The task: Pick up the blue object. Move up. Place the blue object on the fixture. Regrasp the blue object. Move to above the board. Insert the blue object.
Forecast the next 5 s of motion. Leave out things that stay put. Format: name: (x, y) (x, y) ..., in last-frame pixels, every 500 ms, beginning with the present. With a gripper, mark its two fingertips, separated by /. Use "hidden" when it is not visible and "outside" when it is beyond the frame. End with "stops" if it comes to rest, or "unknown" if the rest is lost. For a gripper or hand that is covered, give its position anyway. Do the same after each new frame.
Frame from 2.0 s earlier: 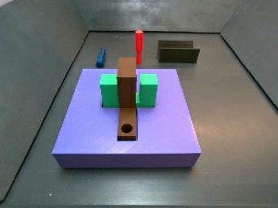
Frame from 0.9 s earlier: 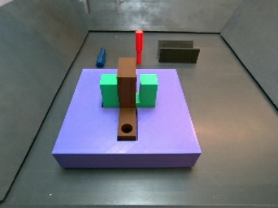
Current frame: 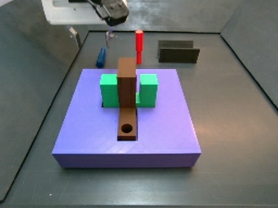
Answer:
blue peg: (101, 58) (101, 58) (101, 58) (101, 58) (101, 58) (101, 58) (101, 58) (97, 58) (96, 56) (98, 53) (100, 48)
gripper: (108, 47)/(80, 47) (109, 55)/(81, 55) (108, 59)/(81, 58) (109, 62)/(83, 61) (108, 65)/(82, 63) (109, 65)/(83, 63) (109, 65)/(83, 64) (102, 64)/(90, 64) (100, 63)/(89, 63) (102, 62)/(90, 62) (106, 58)/(94, 58)

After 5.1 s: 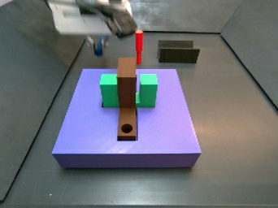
blue peg: (100, 46) (96, 39) (105, 22) (116, 15) (128, 7) (139, 7) (147, 7) (155, 12) (164, 21) (172, 32) (174, 36)
gripper: (104, 53)/(92, 52) (101, 45)/(88, 45) (110, 27)/(98, 27) (124, 13)/(111, 12) (135, 7)/(122, 7) (146, 6)/(133, 5) (156, 6)/(142, 5) (163, 9)/(150, 9) (172, 19)/(159, 19) (180, 29)/(167, 29) (185, 32)/(172, 33)

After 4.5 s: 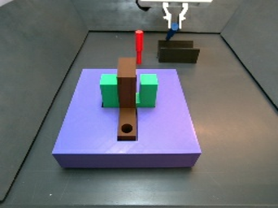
blue peg: (172, 32) (174, 36) (177, 41) (179, 45) stops
gripper: (180, 29)/(167, 29) (185, 32)/(172, 33) (186, 40)/(174, 42) (187, 43)/(174, 44) (196, 41)/(167, 43) (204, 28)/(174, 29) (212, 25)/(182, 26) (214, 24)/(183, 24) (209, 20)/(179, 20) (204, 18)/(175, 19) (201, 24)/(173, 26)

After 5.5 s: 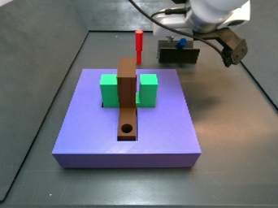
gripper: (197, 38)/(170, 40) (195, 43)/(168, 45) (187, 44)/(175, 45) (187, 44)/(175, 45) (186, 45)/(174, 46) (185, 43)/(173, 44) outside outside outside outside outside

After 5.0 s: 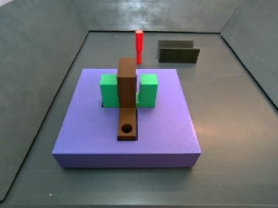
blue peg: hidden hidden hidden hidden (131, 75) (129, 85) (127, 95) (126, 105) (125, 104) (124, 106) (125, 110)
gripper: outside outside outside (148, 20)/(114, 20) (145, 67)/(117, 69) (140, 95)/(112, 97) (138, 100)/(111, 102) (139, 99)/(112, 101) (139, 99)/(112, 101) (136, 100)/(110, 101) (137, 107)/(112, 109)

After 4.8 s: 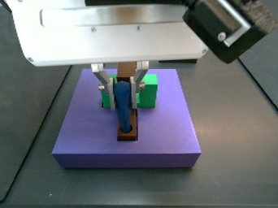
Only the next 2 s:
blue peg: (124, 108) (128, 113) (129, 116) (128, 118) (126, 123)
gripper: (136, 103)/(111, 105) (140, 112)/(116, 114) (141, 112)/(117, 114) (138, 115)/(114, 116) (137, 120)/(114, 122)

